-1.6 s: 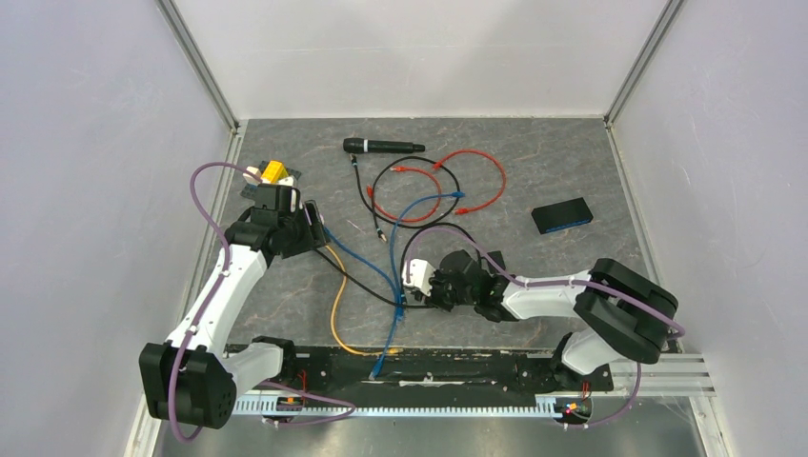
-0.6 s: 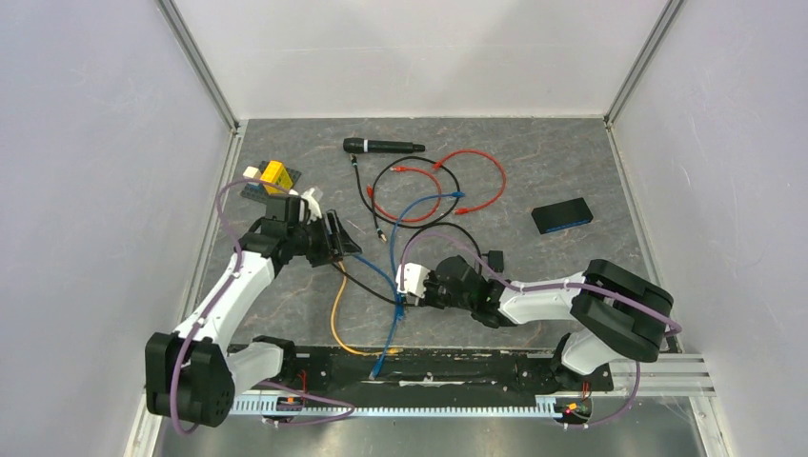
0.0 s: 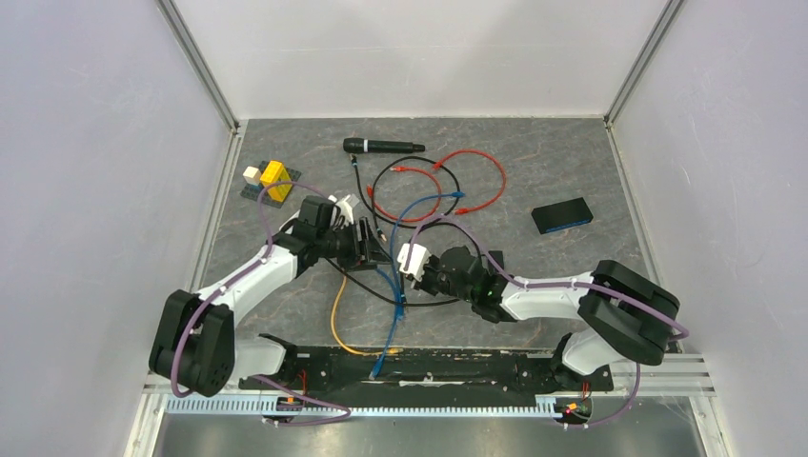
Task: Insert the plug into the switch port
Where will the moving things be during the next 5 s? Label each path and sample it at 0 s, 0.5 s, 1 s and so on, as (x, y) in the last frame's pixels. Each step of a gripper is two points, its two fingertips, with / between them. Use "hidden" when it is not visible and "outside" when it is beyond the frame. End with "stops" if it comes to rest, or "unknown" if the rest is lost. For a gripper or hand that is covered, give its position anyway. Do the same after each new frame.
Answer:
small black power plug: hidden hidden hidden hidden (417, 269) (417, 268) (417, 267) (418, 266) (418, 266) (422, 259) (430, 255)
robot's left gripper: (377, 265)/(390, 260) (352, 263)/(369, 257) (350, 265)/(367, 258) (367, 266)/(383, 258) (395, 269)/(409, 261) (412, 266)/(420, 260) (418, 266)/(418, 266) (418, 263)/(418, 263) (417, 264)/(417, 264) (393, 257)/(404, 248) (327, 235)/(333, 230)
robot's right gripper: (406, 270)/(408, 267) (413, 257)/(416, 253) (416, 262)/(417, 260) (422, 268)/(422, 268) (422, 274)/(422, 273) (418, 271)/(418, 271) (418, 271)/(419, 269) (421, 272)/(422, 270) (419, 273)/(420, 271) (421, 264)/(422, 263) (432, 260)/(432, 260)

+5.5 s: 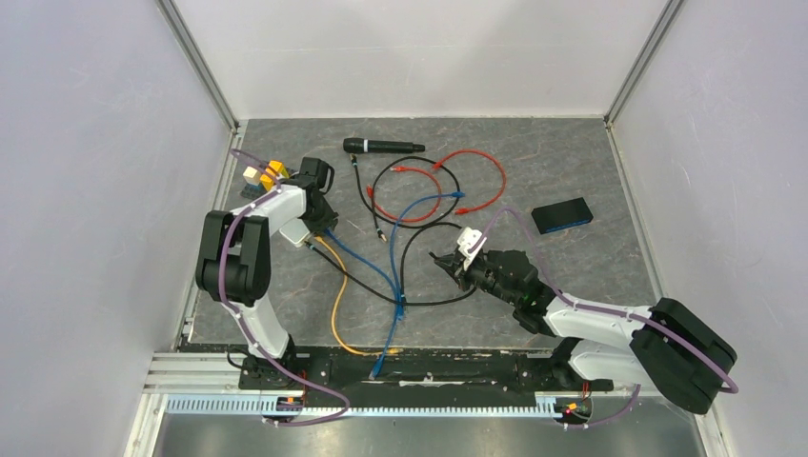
white network switch: (300, 227) (313, 226) (325, 225) (331, 224) (327, 222) (326, 220) (332, 216) (336, 215) stops
blue ethernet cable: (379, 295) (371, 306) (363, 317) (358, 323) (358, 321) (358, 320) (359, 317) (360, 315) stops
robot's left gripper: (325, 233)/(331, 229) (326, 232)/(326, 232) (347, 236)/(347, 236) (338, 244)/(353, 241) (294, 227)/(306, 220) (305, 219)/(313, 213) (315, 211)/(321, 208) (318, 207)/(324, 205) (321, 207)/(329, 204) stops
robot's right gripper: (435, 259)/(435, 259) (427, 243)/(427, 243) (405, 205)/(405, 205) (394, 207)/(394, 207) (377, 202)/(377, 202) (363, 211)/(363, 210) stops

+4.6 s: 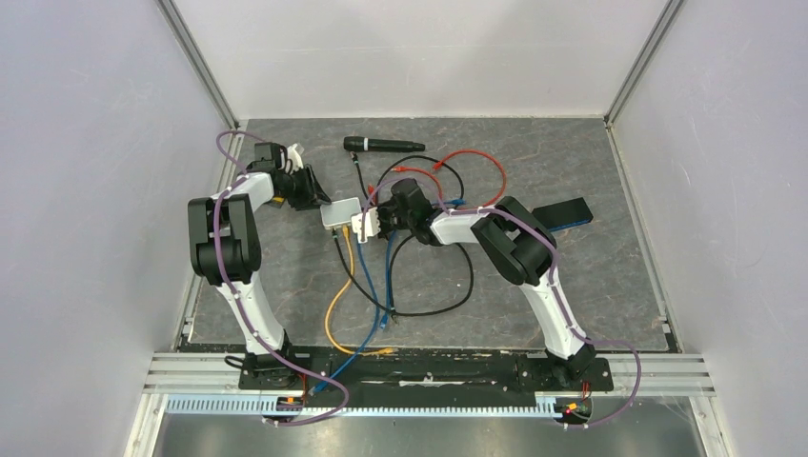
white network switch: (341, 213) (340, 212) (340, 212) (340, 212) (344, 216) (351, 222) (351, 226) (348, 229) (344, 232) (344, 236) (341, 239)
small black power plug: hidden hidden hidden (375, 212) hidden hidden hidden (375, 226) (376, 228) (380, 234) (393, 237)
blue ethernet cable: (361, 313) (362, 311) (362, 311) (362, 311) (365, 315) (370, 321) (372, 324) (372, 325) (373, 327) stops
black ethernet cable: (408, 274) (408, 274) (408, 274) (408, 274) (413, 279) (420, 286) (423, 289) stops
robot's left gripper: (324, 205)/(331, 202) (322, 204)/(329, 202) (315, 173)/(326, 170) (348, 195)/(356, 193) (362, 206)/(369, 204) (354, 195)/(364, 193) (329, 208)/(339, 206) (327, 218)/(336, 215) (343, 214)/(349, 212) (365, 218)/(371, 216) (348, 216)/(356, 214)
robot's right gripper: (367, 212)/(367, 212) (367, 211)/(367, 211) (378, 208)/(378, 208) (378, 213)/(378, 213) (379, 212)/(379, 212) (386, 213)/(385, 213) (383, 216)/(383, 215) (380, 223)/(380, 222) (378, 228)/(378, 227) (377, 232)/(377, 232) (404, 232)/(404, 232)

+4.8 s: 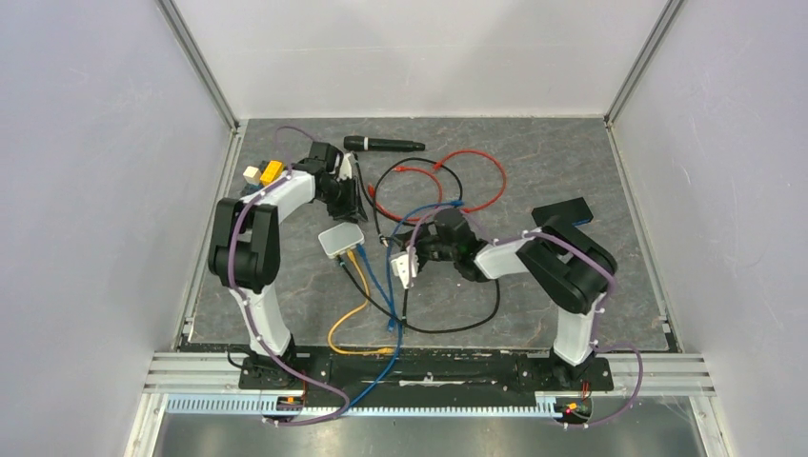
small black power plug: (386, 239) (407, 234) (421, 231) (410, 226) (388, 216) hidden hidden hidden hidden hidden hidden
blue ethernet cable: (377, 332) (377, 332) (377, 332) (376, 335) (373, 345) (369, 352) stops
black ethernet cable: (424, 293) (424, 293) (424, 293) (422, 294) (416, 299) (414, 305) stops
robot's left gripper: (358, 221)/(365, 219) (365, 246)/(372, 244) (359, 254)/(367, 252) (359, 253)/(364, 252) (357, 261)/(357, 261) (359, 264)/(359, 264) stops
robot's right gripper: (394, 238)/(394, 238) (420, 232)/(420, 231) (426, 232)/(426, 232) (421, 230)/(421, 229) (391, 218)/(391, 217) (380, 240)/(380, 240) (376, 237)/(376, 237) (377, 238)/(377, 237) (378, 238)/(378, 238) (382, 235)/(382, 235) (385, 236)/(385, 236)

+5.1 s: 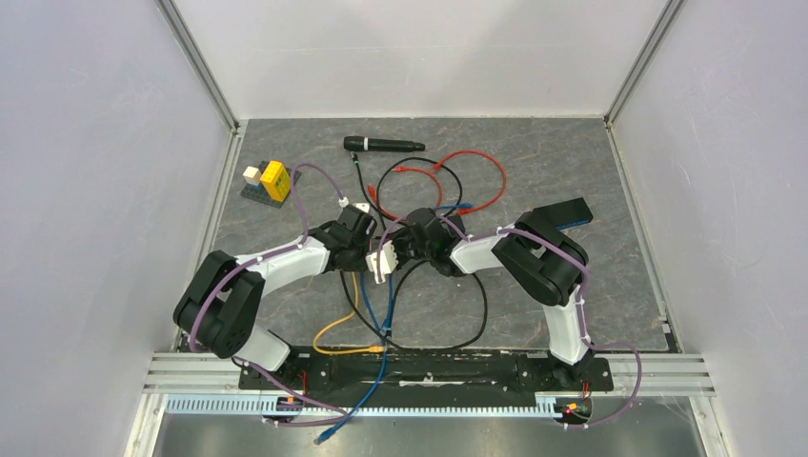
white network switch: hidden hidden hidden hidden hidden hidden hidden hidden (340, 247) (343, 236) (346, 229)
blue ethernet cable: (367, 353) (367, 353) (367, 353) (367, 353) (366, 353) (366, 353) (366, 353) (366, 351) (366, 348) (365, 339) (363, 333)
robot's left gripper: (364, 266)/(364, 266) (365, 266)/(365, 266) (366, 266)/(366, 266) (367, 266)/(367, 266) (367, 267)/(367, 267) (367, 267)/(367, 267) (355, 259)/(368, 259) (306, 242)/(315, 237) (318, 254)/(324, 250) (326, 239)/(329, 237) (327, 227)/(332, 225)
robot's right gripper: (384, 236)/(384, 236) (383, 238)/(383, 238) (381, 240)/(381, 240) (380, 238)/(380, 238) (378, 239)/(377, 239) (376, 238)/(376, 237) (374, 238)/(374, 238) (370, 236)/(370, 235) (368, 237)/(367, 237) (369, 235)/(369, 235) (376, 229)/(376, 229)

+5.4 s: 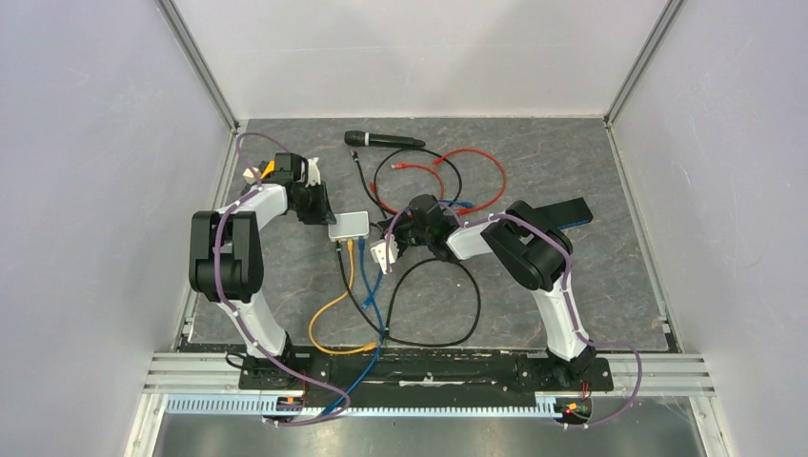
white network switch: (348, 226) (349, 225) (349, 223) (350, 222) (350, 222) (349, 222) (347, 221) (335, 224) (331, 232) (334, 238) (336, 239)
small black power plug: (375, 223) (375, 222) (376, 220) (376, 218) (375, 218) (375, 218) hidden hidden (355, 223) hidden hidden
black microphone: (384, 140) (386, 133) (388, 126) (390, 120) stops
robot's left gripper: (330, 222)/(335, 222) (334, 219)/(337, 218) (334, 218)/(337, 218) (334, 217)/(337, 217) (334, 218)/(336, 217) (334, 217)/(336, 217) (332, 216)/(334, 216) (309, 219)/(321, 217) (329, 231)/(336, 229) (344, 254)/(349, 254) (344, 244)/(344, 244)
robot's right gripper: (378, 225)/(378, 225) (379, 218)/(379, 218) (379, 218)/(379, 218) (378, 217)/(378, 217) (378, 218)/(378, 217) (377, 220)/(377, 220) (373, 218)/(373, 218) (355, 226)/(354, 222) (389, 203)/(397, 177) (414, 218)/(428, 196) (426, 221)/(441, 199)

